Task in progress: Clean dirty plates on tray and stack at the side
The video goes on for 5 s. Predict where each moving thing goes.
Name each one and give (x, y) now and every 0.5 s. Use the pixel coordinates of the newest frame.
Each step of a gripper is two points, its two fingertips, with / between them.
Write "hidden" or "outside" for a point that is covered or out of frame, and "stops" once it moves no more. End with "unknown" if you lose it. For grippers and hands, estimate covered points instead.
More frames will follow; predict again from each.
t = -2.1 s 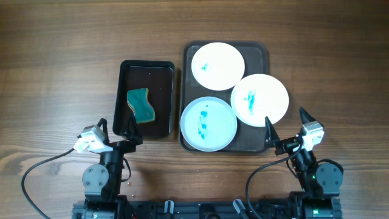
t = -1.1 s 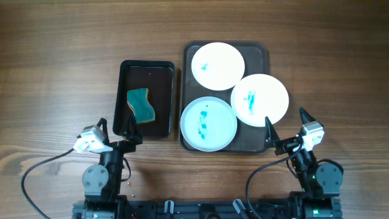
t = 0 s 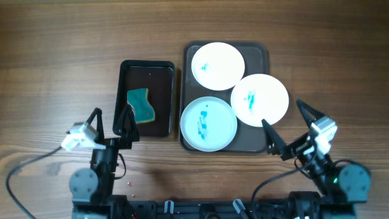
green and yellow sponge: (141, 106) (141, 106) (141, 106) (141, 106) (142, 105) (143, 106) (143, 109) (144, 111) (147, 112) (150, 113) (149, 115)
robot's left gripper: (99, 108)/(127, 105) (103, 97)/(133, 83) (120, 97)/(147, 84) (121, 112)/(143, 100) (137, 103)/(146, 98) (135, 104)/(152, 95) (142, 109)/(146, 107) (142, 106)/(150, 102) (143, 110)/(155, 106) (151, 114)/(151, 114) (141, 114)/(158, 109)
robot's right gripper: (264, 119)/(296, 101) (265, 86)/(294, 81) (255, 103)/(274, 106) (231, 123)/(248, 123) (230, 123)/(247, 123) (230, 122)/(247, 123) (230, 122)/(246, 123) (236, 119)/(252, 122) (237, 122)/(254, 125) (234, 128)/(250, 131) (234, 130)/(248, 133)

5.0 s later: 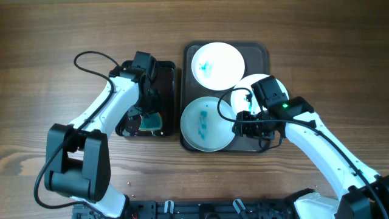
green and yellow sponge: (150, 115) (149, 116) (150, 104) (182, 100) (202, 113) (200, 117) (212, 113) (211, 113) (205, 106) (221, 103) (224, 106)
pale blue plate: (208, 123) (208, 123) (208, 123) (208, 122) (208, 121) (209, 120) (210, 117) (210, 117) (212, 113) (217, 109) (214, 112)
white plate: (260, 100) (260, 100) (260, 100) (261, 100) (261, 100) (262, 99) (264, 98) (265, 98) (268, 96) (272, 94) (274, 95)
white plate: (218, 66) (218, 66) (218, 66) (218, 66) (218, 66) (218, 66) (218, 65) (218, 65) (220, 62) (222, 58) (222, 58)
robot's left gripper: (140, 114)/(158, 109) (149, 116)/(150, 116) (151, 102)/(152, 102) (183, 95)/(183, 95) (210, 120)/(210, 120) (194, 114)/(195, 114) (219, 113)/(219, 113) (207, 112)/(207, 112) (199, 106)/(200, 106) (226, 102)/(226, 102) (229, 106)/(230, 106)
robot's right gripper: (234, 130)/(248, 133) (229, 130)/(242, 132) (232, 126)/(234, 126) (235, 125)/(235, 125) (235, 125)/(235, 125) (234, 125)/(234, 125) (235, 125)/(236, 125) (235, 125)/(235, 125) (235, 125)/(235, 125) (239, 123)/(239, 123) (239, 123)/(239, 123)

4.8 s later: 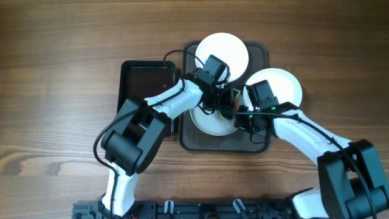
green and yellow sponge: (230, 105) (215, 108) (196, 113) (201, 119) (211, 126) (193, 118) (167, 106) (151, 106) (142, 114) stops
pale blue plate: (217, 109) (210, 115) (207, 120) (208, 120) (209, 120) (209, 121) (209, 121) (206, 117) (202, 108) (168, 104) (159, 91)
robot's left gripper: (234, 106)/(234, 106) (211, 106)/(211, 106) (191, 113)/(191, 113) (189, 116)/(189, 116) (215, 125)/(216, 125) (199, 132)/(199, 132) (175, 106)/(175, 106) (138, 109)/(140, 108) (121, 105)/(148, 92) (95, 98)/(125, 81) (91, 100)/(121, 83)
robot's right gripper: (239, 124)/(239, 124) (236, 124)/(236, 124) (234, 125)/(234, 125) (234, 126)/(234, 126) (236, 127)/(236, 127) (235, 127)/(235, 127) (235, 127)/(235, 127) (237, 129)/(237, 129) (233, 109)/(234, 109) (194, 98)/(194, 98) (185, 81)/(185, 81)

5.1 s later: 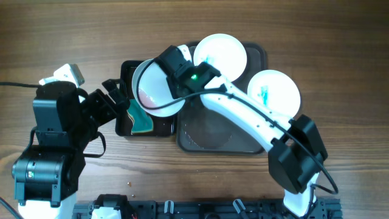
pale blue plate: (159, 88) (158, 78) (157, 68) (156, 59) (155, 57) (154, 56) (154, 55) (153, 52) (152, 86) (230, 32) (316, 71)
robot's right gripper: (184, 79)/(184, 79) (180, 69)/(180, 69) (180, 60)/(181, 60) (178, 59)/(178, 59) (173, 55)/(173, 54) (172, 52)/(172, 52) (172, 52)/(172, 52) (173, 49)/(173, 49) (180, 74)/(180, 74) (273, 43)/(273, 43) (355, 89)/(355, 89)

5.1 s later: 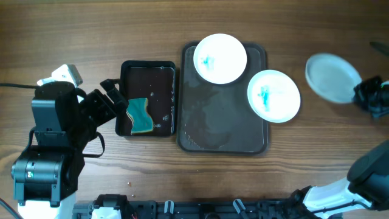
green and yellow sponge: (140, 116) (140, 116) (140, 116) (140, 116) (140, 116) (140, 116) (140, 116) (140, 116) (142, 115) (148, 111) (149, 115)
pale blue plate: (334, 78) (328, 97) stops
white plate: (274, 96) (274, 96) (272, 96) (271, 98) (259, 108) (232, 116) (221, 113) stops
robot's left gripper: (89, 101)/(120, 83) (89, 101)/(120, 83) (89, 100)/(120, 83) (89, 101)/(120, 83) (89, 101)/(120, 83) (89, 101)/(120, 83) (91, 99)/(122, 82) (124, 115)/(144, 105) (140, 113)/(142, 112) (141, 113)/(160, 107) (154, 122)/(155, 122)
robot's right gripper: (354, 100)/(354, 100) (342, 110)/(347, 120) (304, 102)/(314, 111) (286, 114)/(291, 118) (287, 122)/(287, 122) (253, 129)/(254, 129) (243, 112)/(253, 117) (252, 101)/(264, 102) (253, 103)/(265, 105) (255, 102)/(267, 105) (272, 101)/(284, 106)

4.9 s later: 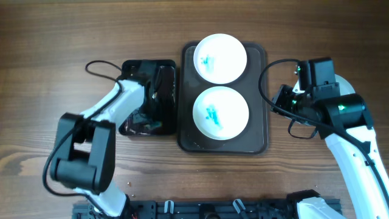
green and yellow sponge: (150, 114) (148, 116) (148, 117) (147, 119) (158, 93) (187, 94) (212, 105) (207, 110) (209, 109) (211, 107) (212, 106)
white plate: (221, 113) (221, 113) (221, 113) (221, 113) (220, 113) (213, 114) (212, 113) stops
robot's left gripper: (153, 122)/(158, 121) (141, 125)/(160, 119) (143, 121)/(156, 117) (148, 122)/(148, 122) (158, 94)/(158, 94) (188, 95)/(188, 95) (216, 108)/(216, 108) (203, 114)/(203, 114) (208, 106)/(209, 106) (210, 111)/(219, 110) (208, 111)/(217, 110)
robot's right gripper: (272, 101)/(284, 106) (272, 101)/(284, 107) (269, 104)/(283, 109) (256, 101)/(268, 104) (247, 102)/(254, 104) (237, 111)/(238, 111) stops

